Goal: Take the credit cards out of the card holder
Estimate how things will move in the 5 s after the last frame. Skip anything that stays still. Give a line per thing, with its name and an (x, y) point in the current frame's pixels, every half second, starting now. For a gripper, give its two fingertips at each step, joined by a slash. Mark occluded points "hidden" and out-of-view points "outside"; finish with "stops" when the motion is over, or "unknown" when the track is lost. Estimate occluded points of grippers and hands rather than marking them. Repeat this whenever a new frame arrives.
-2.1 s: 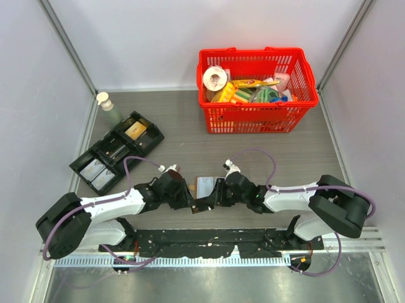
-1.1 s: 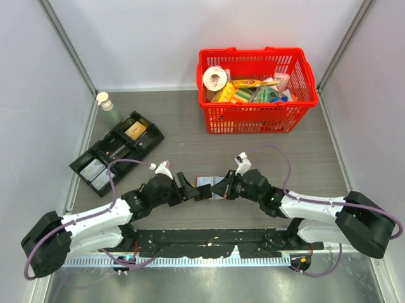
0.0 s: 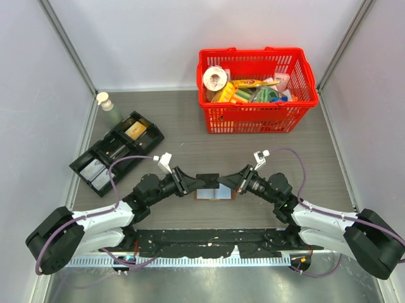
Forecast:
black credit card: (208, 181) (188, 158) (154, 151) (115, 153) (116, 151) (117, 149) (118, 147) (118, 149) (116, 151) stops
robot's left gripper: (202, 182)/(204, 182) (197, 165)/(197, 165) (130, 142)/(130, 142) (110, 147)/(110, 147) (116, 142)/(116, 142) (111, 142)/(115, 136) (104, 146)/(113, 136) (115, 141)/(120, 136) (113, 150)/(116, 147) (136, 145)/(146, 137) (178, 178)/(193, 174)
robot's right gripper: (218, 179)/(218, 179) (220, 180)/(225, 181) (229, 178)/(241, 178) (230, 181)/(244, 180) (231, 182)/(245, 180) (232, 181)/(246, 179) (233, 181)/(247, 179) (232, 183)/(246, 181) (232, 183)/(246, 181) (229, 187)/(242, 185) (219, 187)/(225, 186)

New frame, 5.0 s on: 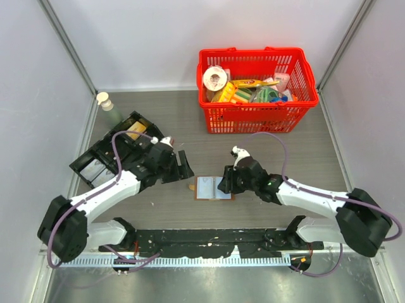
brown card holder: (214, 188) (217, 187) stops
robot's left gripper: (177, 177)/(193, 173) (191, 186)/(196, 184) (201, 192)/(201, 192) (203, 194)/(203, 194) (202, 195)/(203, 195) stops
robot's right gripper: (219, 187)/(225, 186) (224, 187)/(228, 187) (228, 184)/(237, 182) (213, 194)/(225, 187) (215, 196)/(225, 190) (217, 192)/(227, 187) (217, 192)/(229, 185) (217, 193)/(229, 185) (213, 197)/(225, 188) (214, 196)/(226, 186) (218, 191)/(230, 182)

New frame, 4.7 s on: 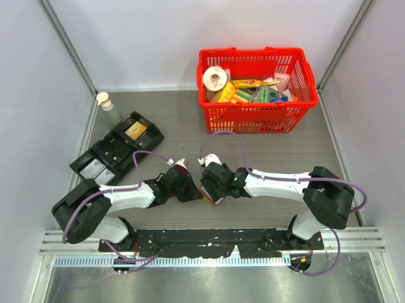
robot's left gripper: (201, 197)/(201, 196) (200, 197)/(201, 197) (199, 198)/(199, 198) (193, 193)/(193, 193) (186, 187)/(192, 186) (196, 190)/(201, 189) (199, 192)/(202, 192) (201, 192)/(204, 192) (198, 194)/(207, 192) stops
robot's right gripper: (214, 194)/(226, 185) (222, 186)/(235, 178) (231, 176)/(243, 171) (214, 189)/(223, 185) (214, 192)/(217, 191) (211, 189)/(214, 188) (211, 193)/(213, 193) (213, 193)/(215, 193) stops

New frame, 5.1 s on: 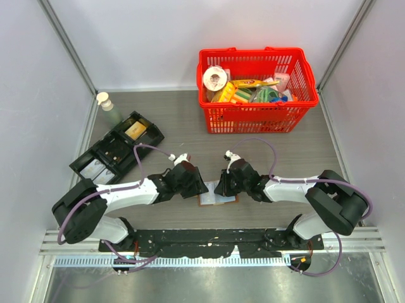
silver credit card with black stripe: (208, 193) (208, 193) (209, 191) (210, 188) (212, 186) (219, 188) stops
robot's left gripper: (199, 192)/(207, 189) (200, 191)/(208, 189) (204, 189)/(209, 188) (211, 187)/(212, 187) (211, 182)/(211, 182) (223, 188)/(229, 189) (212, 181)/(222, 181) (206, 187)/(215, 185) (210, 188)/(218, 186) (214, 188)/(221, 186) (216, 188)/(219, 186)
robot's right gripper: (216, 191)/(216, 191) (216, 191)/(216, 191) (216, 191)/(216, 191) (216, 191)/(217, 191) (228, 185)/(232, 185) (241, 185)/(245, 185) (233, 187)/(235, 187) (227, 186)/(227, 186) (228, 189)/(229, 189) stops

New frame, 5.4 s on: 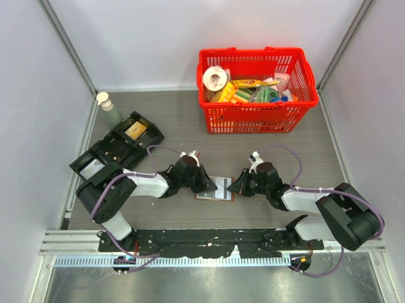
silver credit card with black stripe: (220, 188) (218, 189) (213, 190) (208, 191) (206, 191) stops
robot's left gripper: (217, 188)/(217, 188) (212, 189)/(213, 189) (205, 188)/(205, 188) (202, 191)/(202, 191) (202, 191)/(202, 191) (200, 191)/(202, 191) (202, 190)/(202, 190) (207, 183)/(207, 183) (198, 183)/(202, 183) (196, 189)/(198, 188) (198, 189)/(198, 189)
robot's right gripper: (228, 189)/(228, 189) (228, 189)/(228, 189) (228, 189)/(229, 189) (228, 187)/(231, 187) (214, 191)/(216, 191) (210, 191)/(212, 191) (211, 191)/(213, 191) (212, 175)/(221, 177) (212, 185)/(218, 186) (206, 189)/(211, 189) (207, 190)/(211, 190)

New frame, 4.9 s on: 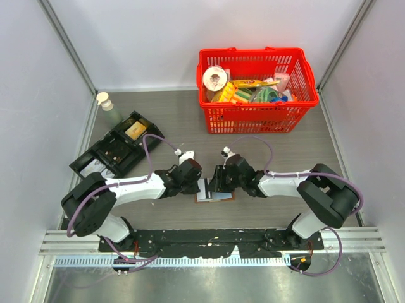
silver credit card with black stripe: (204, 189) (206, 189) (207, 189) (208, 189) (208, 189) (208, 189) (209, 186) (213, 178) (216, 174) (219, 174) (222, 179)
robot's left gripper: (198, 189)/(198, 189) (200, 189)/(200, 189) (201, 189)/(201, 189) (202, 189)/(202, 189) (202, 189)/(202, 189) (202, 189)/(202, 189) (199, 189)/(201, 189) (197, 180)/(215, 193) (204, 177)/(215, 192) (215, 180)/(215, 180) (210, 173)/(210, 173)
robot's right gripper: (206, 190)/(211, 190) (207, 185)/(212, 186) (207, 187)/(212, 187) (210, 188)/(214, 188) (211, 186)/(215, 186) (209, 188)/(213, 188) (208, 186)/(208, 186) (214, 179)/(214, 179) (218, 175)/(218, 175) (221, 174)/(221, 174) (227, 163)/(234, 168)

